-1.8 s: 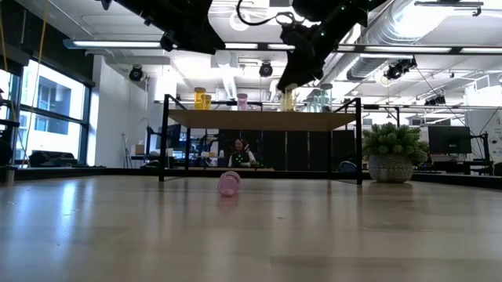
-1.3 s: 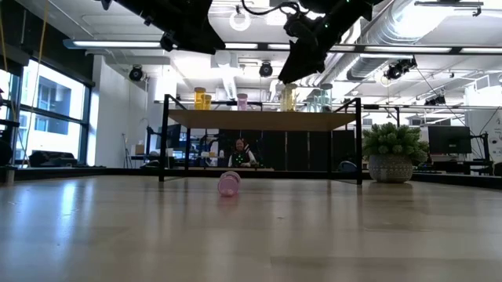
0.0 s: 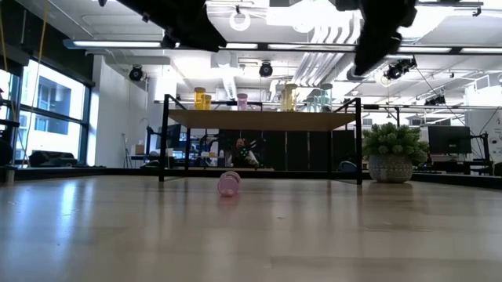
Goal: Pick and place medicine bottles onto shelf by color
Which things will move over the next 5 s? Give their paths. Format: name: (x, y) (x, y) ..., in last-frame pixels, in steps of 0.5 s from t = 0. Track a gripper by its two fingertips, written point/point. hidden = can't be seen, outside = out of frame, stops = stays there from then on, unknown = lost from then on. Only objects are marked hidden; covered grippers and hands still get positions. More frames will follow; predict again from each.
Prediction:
robot's left gripper: (218, 48)/(226, 45) (217, 51)/(224, 46) (220, 41)/(224, 34) (219, 41)/(225, 32) (220, 39)/(226, 29) (222, 37)/(228, 26) (222, 37)/(228, 26) (222, 37)/(228, 26) (222, 36)/(228, 25) (221, 39)/(223, 24) (199, 59)/(195, 44)
robot's right gripper: (356, 64)/(356, 74) (425, 71)/(424, 83) outside outside outside outside outside outside outside outside (437, 127)/(435, 128)

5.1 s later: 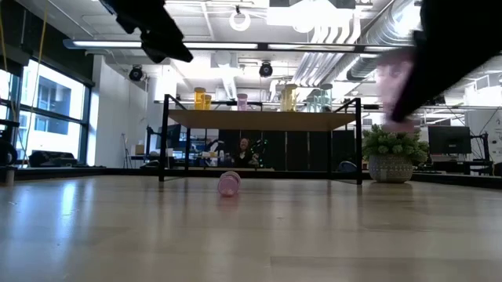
pink medicine bottle: (397, 91) (291, 62) (243, 58) (230, 69) (227, 73) (227, 74) (227, 74) (227, 74) (229, 75) (231, 78) (236, 74)
robot's left gripper: (193, 60)/(186, 44) (190, 40)/(174, 23) (212, 23)/(200, 8) (222, 34)/(215, 21) (231, 64)/(229, 55) (233, 72)/(230, 64) (233, 68)/(230, 62) (232, 67)/(230, 62) (233, 68)/(231, 64) (232, 71)/(233, 68) (235, 57)/(238, 54)
robot's right gripper: (399, 120)/(398, 121) (277, 75)/(280, 80) (232, 72)/(236, 77) (225, 83)/(228, 87) (224, 85)/(227, 89) (223, 85)/(226, 89) (223, 85)/(226, 89) (223, 85)/(226, 89) (227, 79)/(234, 89) (258, 56)/(263, 63) (283, 29)/(288, 33)

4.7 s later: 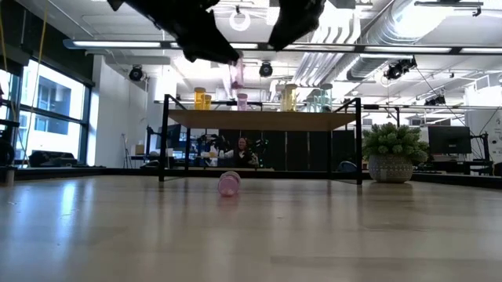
pink medicine bottle: (236, 70) (237, 78) (237, 85) (239, 91) (240, 97) stops
robot's left gripper: (236, 64)/(238, 61) (231, 55)/(235, 53) (236, 90)/(240, 89) (238, 93)/(242, 92) (237, 93)/(242, 92) (238, 90)/(245, 88) (239, 81)/(246, 78) (226, 55)/(233, 51) (209, 36)/(212, 26) (199, 53)/(203, 45) (199, 51)/(202, 43)
robot's right gripper: (270, 47)/(275, 52) (289, 27)/(295, 31) (292, 32)/(297, 35) (293, 33)/(299, 37) (293, 33)/(299, 37) (293, 33)/(299, 37) (295, 33)/(300, 37) (300, 33)/(305, 40) (323, 58)/(327, 65) (377, 100)/(384, 106) (446, 105)/(460, 116)

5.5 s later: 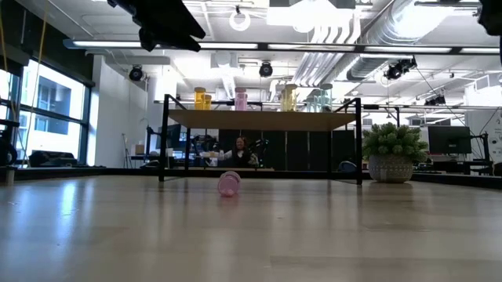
orange medicine bottle: hidden hidden hidden hidden hidden (499, 170) (488, 172) (455, 181) (435, 186) stops
robot's left gripper: (200, 50)/(205, 39) (206, 41)/(211, 30) (206, 42)/(211, 31) (206, 42)/(211, 31) (206, 42)/(211, 31) (207, 42)/(211, 32) (207, 42)/(211, 32) (202, 49)/(205, 40) (201, 51)/(204, 43) (199, 54)/(201, 46) (196, 56)/(199, 50)
robot's right gripper: outside outside outside outside outside outside outside (490, 167)/(493, 166) (466, 125)/(475, 124) (432, 121)/(440, 125) (439, 167)/(447, 170)

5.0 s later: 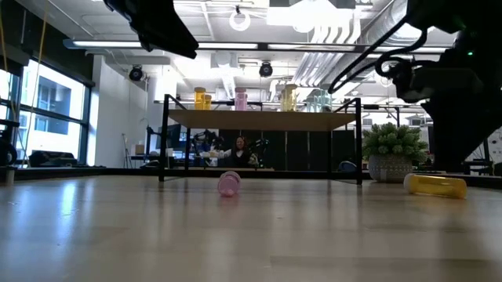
orange medicine bottle: (435, 186) (435, 186) (423, 180) (336, 120) (273, 43) (212, 52) (199, 55) (195, 56) (195, 56) (195, 56) (194, 63)
robot's left gripper: (196, 56)/(199, 50) (197, 56)/(199, 50) (196, 57)/(199, 49) (187, 63)/(187, 49) (188, 58)/(183, 45) (192, 61)/(189, 49) (188, 57)/(182, 44) (196, 56)/(192, 43) (199, 55)/(196, 44) (199, 53)/(196, 45) (197, 58)/(196, 52)
robot's right gripper: (439, 167)/(447, 170) (436, 187)/(444, 188) (436, 194)/(440, 195) (343, 130)/(343, 136) (271, 50)/(271, 58) (211, 62)/(214, 66) (191, 62)/(195, 66) (192, 63)/(196, 68) (192, 63)/(196, 68) (192, 63)/(196, 68) (192, 65)/(202, 74)

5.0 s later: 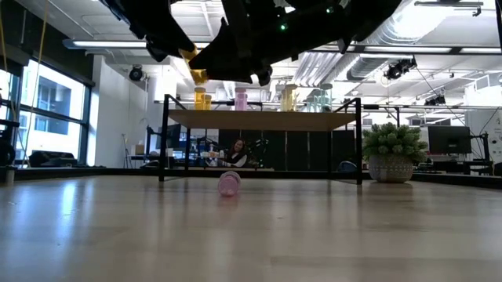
orange medicine bottle: (194, 63) (190, 60) (185, 57) (186, 68) (194, 89) (197, 92) (197, 94) stops
robot's left gripper: (197, 58)/(196, 52) (190, 55)/(189, 50) (185, 49)/(187, 46) (187, 64)/(189, 61) (191, 84)/(193, 82) (198, 86)/(201, 84) (196, 89)/(199, 87) stops
robot's right gripper: (192, 65)/(202, 74) (201, 71)/(212, 80) (216, 70)/(227, 77) (217, 71)/(229, 79) (219, 77)/(231, 84) stops

